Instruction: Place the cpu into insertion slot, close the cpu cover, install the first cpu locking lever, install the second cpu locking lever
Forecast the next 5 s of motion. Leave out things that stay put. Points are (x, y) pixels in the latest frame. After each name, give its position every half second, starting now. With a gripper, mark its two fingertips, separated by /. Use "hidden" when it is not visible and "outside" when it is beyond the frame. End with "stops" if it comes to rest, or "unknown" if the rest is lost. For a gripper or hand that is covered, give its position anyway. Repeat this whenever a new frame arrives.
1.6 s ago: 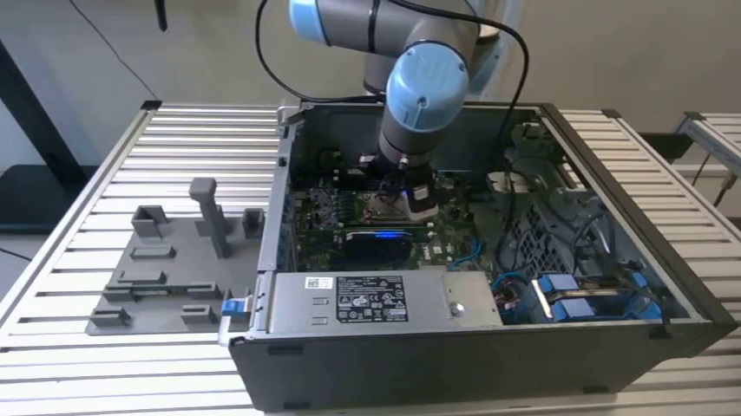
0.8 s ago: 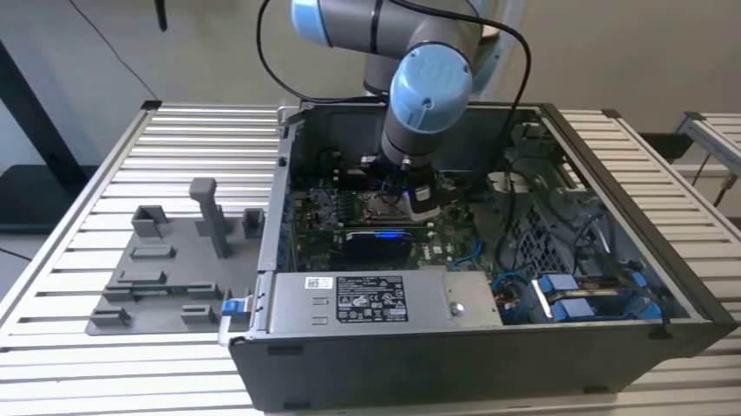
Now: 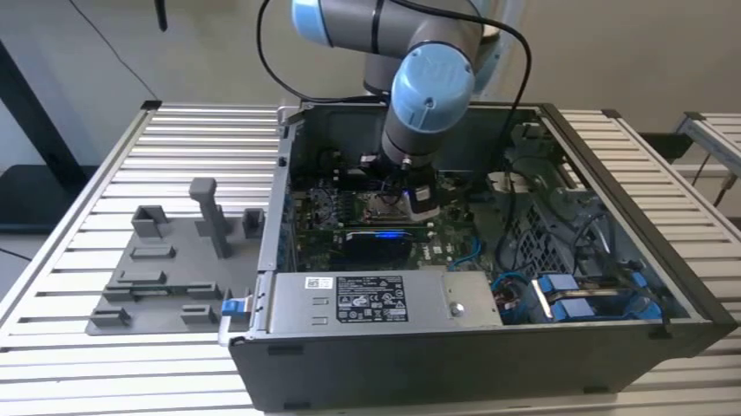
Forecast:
gripper: (392, 190)/(391, 190) (393, 191)/(392, 191) (393, 189)/(393, 189) (393, 189)/(392, 189) (392, 185)/(392, 185) (386, 183)/(385, 183) (374, 182)/(374, 182) (364, 184)/(363, 183) stops

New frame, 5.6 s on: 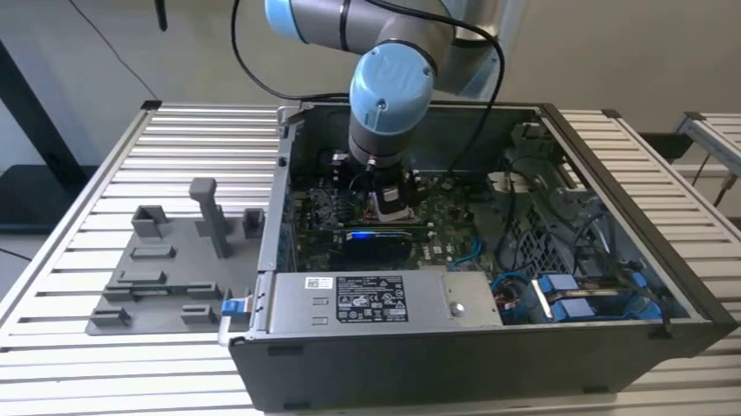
metal cpu locking lever: (366, 207) (366, 207) (367, 207) (368, 207) (369, 207) (371, 207) (373, 207) (374, 207) (376, 208) stops
gripper: (367, 188)/(367, 188) (368, 189)/(367, 189) (368, 189)/(368, 189) (369, 189)/(368, 189) (371, 190)/(370, 190) (372, 190)/(372, 190) (374, 190)/(373, 190) (375, 190)/(375, 190) (378, 191)/(378, 190) (382, 191)/(381, 191) (385, 191)/(384, 191)

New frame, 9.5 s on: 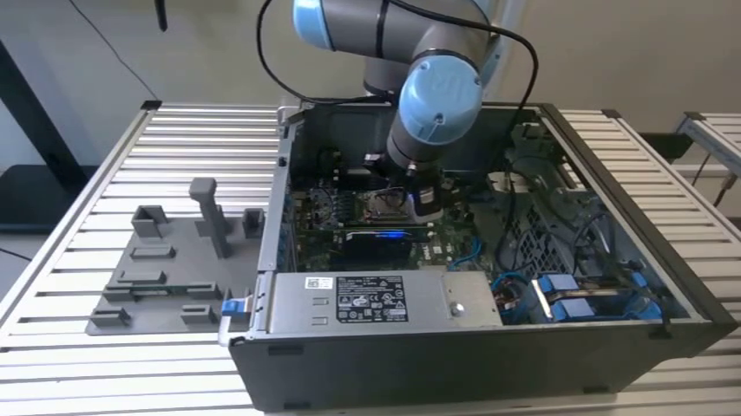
gripper: (395, 186)/(395, 186) (391, 182)/(390, 181) (379, 180)/(379, 180) (367, 181)/(366, 181) (364, 185)/(364, 184) (364, 190)/(364, 190) (365, 190)/(365, 190) (367, 190)/(367, 190) stops

